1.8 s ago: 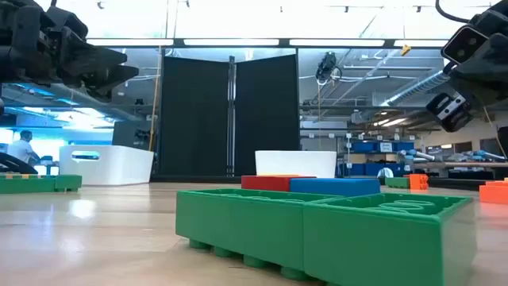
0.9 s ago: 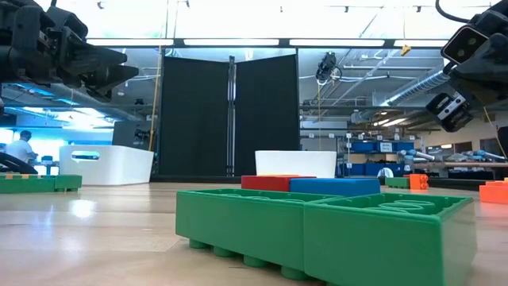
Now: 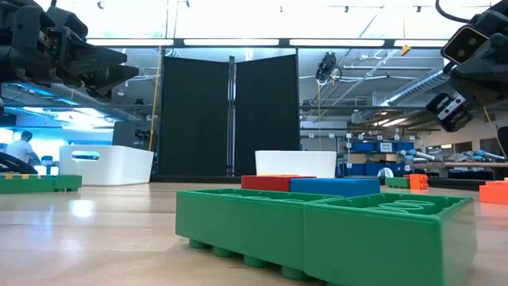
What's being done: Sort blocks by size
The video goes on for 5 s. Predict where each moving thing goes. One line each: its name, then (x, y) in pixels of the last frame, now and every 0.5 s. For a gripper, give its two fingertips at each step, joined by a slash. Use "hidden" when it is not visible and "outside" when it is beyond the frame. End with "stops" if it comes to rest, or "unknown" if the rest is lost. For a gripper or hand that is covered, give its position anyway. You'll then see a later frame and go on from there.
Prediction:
robot's left gripper: (137, 73)/(126, 61) (138, 64)/(126, 51) (142, 71)/(140, 62) (146, 60)/(146, 50) (153, 72)/(152, 65) (151, 93)/(154, 87) (146, 99)/(154, 88) (154, 92)/(163, 78) (140, 113)/(153, 103) (88, 158)/(105, 155) (64, 166)/(85, 168)

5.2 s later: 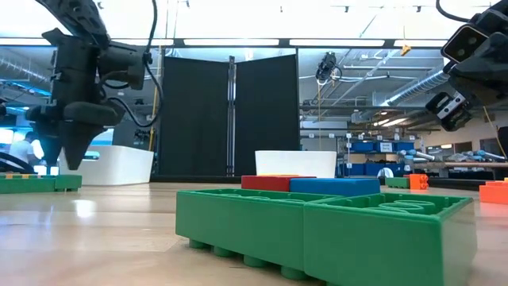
small green block: (67, 183) (66, 183) (110, 183) (136, 183) (136, 183) (136, 183) (132, 183) (161, 164) (211, 130) (264, 116) (287, 141)
robot's left gripper: (55, 165)/(74, 169) (57, 170)/(72, 180) (141, 143)/(155, 140) (156, 140)/(131, 144) (149, 167)/(119, 172) (147, 187)/(120, 192) (137, 189)/(124, 192) (161, 170)/(155, 172) (217, 120)/(221, 117) (269, 117)/(275, 116) (286, 144)/(293, 143)

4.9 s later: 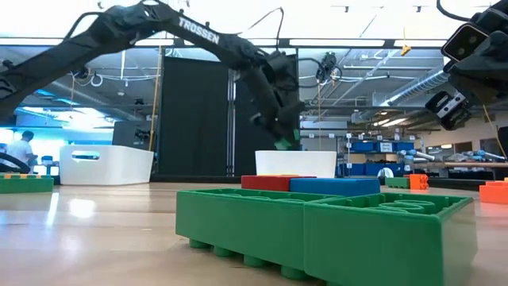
robot's left gripper: (287, 142)/(293, 142) (287, 139)/(297, 139) (282, 117)/(291, 115) (273, 97)/(282, 94) (241, 100)/(251, 93) (201, 97)/(206, 86) (213, 91)/(217, 80) (199, 109)/(198, 95) (191, 106)/(188, 89) (185, 81)/(178, 60) (170, 61)/(156, 35)
robot's right gripper: (454, 73)/(450, 76) (453, 73)/(450, 76) (454, 73)/(450, 76) (453, 71)/(450, 74) (453, 70)/(450, 73) (448, 67)/(444, 69) (441, 37)/(437, 40) (417, 44)/(417, 44) (355, 48)/(355, 48) (305, 88)/(305, 88) (280, 122)/(284, 124)

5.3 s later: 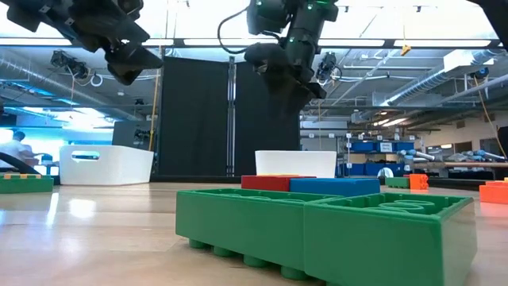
small blue block: hidden hidden hidden hidden (256, 141) (211, 102) (163, 74) (134, 101) (130, 121) (157, 113) (191, 99)
robot's left gripper: (161, 65)/(148, 42) (149, 78)/(137, 60) (132, 82)/(117, 67) (119, 75)/(107, 62) (119, 90)/(104, 73) (118, 106)/(104, 87) (119, 105)/(107, 85) (120, 103)/(108, 83) (117, 103)/(104, 82) (121, 95)/(107, 74) (128, 88)/(117, 68)
robot's right gripper: (272, 122)/(285, 127) (273, 162)/(294, 164) (276, 183)/(299, 184) (280, 187)/(295, 188) (241, 138)/(254, 142) (187, 68)/(196, 76) (155, 63)/(162, 72) (130, 87)/(137, 94) (127, 111)/(134, 119) (148, 95)/(155, 103) (198, 83)/(204, 90)

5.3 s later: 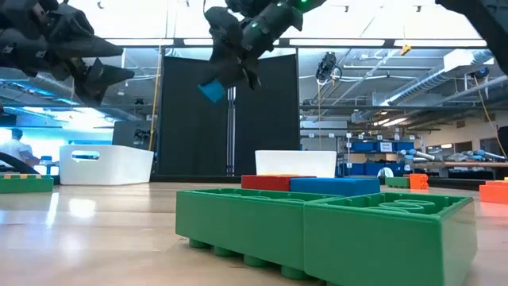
small blue block: (212, 90) (211, 83) (211, 75) (209, 63) (212, 65) (213, 63) (213, 64) (210, 70) (191, 88) (172, 107) (134, 117)
robot's left gripper: (134, 74)/(124, 53) (139, 81)/(132, 70) (168, 80)/(160, 90) (200, 62)/(202, 66) (201, 57)/(203, 60) (219, 63)/(222, 67) (220, 64)/(222, 66) (218, 67)/(221, 69) (207, 72)/(210, 75) (170, 112)/(176, 113) (134, 118)/(144, 119)
robot's right gripper: (202, 80)/(208, 88) (200, 54)/(206, 66) (204, 63)/(209, 80) (201, 49)/(204, 66) (206, 53)/(209, 69) (207, 51)/(209, 67) (207, 52)/(210, 69) (208, 51)/(211, 73) (221, 77)/(228, 105) (294, 104)/(305, 114) (343, 114)/(351, 118)

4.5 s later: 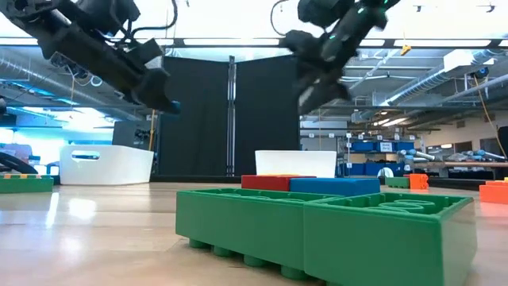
small blue block: (172, 107) (134, 117) (120, 137) hidden hidden hidden hidden hidden hidden hidden hidden
robot's left gripper: (170, 112)/(176, 113) (134, 118)/(144, 119) (124, 141)/(135, 140) (126, 161)/(137, 161) (123, 168)/(137, 168) (121, 165)/(139, 165) (135, 126)/(150, 123) (168, 94)/(178, 89) (180, 88)/(187, 81) (153, 115)/(155, 108) (146, 145)/(131, 145)
robot's right gripper: (294, 104)/(305, 114) (343, 114)/(351, 118) (365, 151)/(374, 154) (337, 136)/(347, 143) (335, 134)/(343, 141) (334, 134)/(343, 141) (323, 129)/(332, 137) (321, 132)/(331, 139) (344, 145)/(355, 150) (349, 146)/(362, 152) (363, 150)/(378, 156)

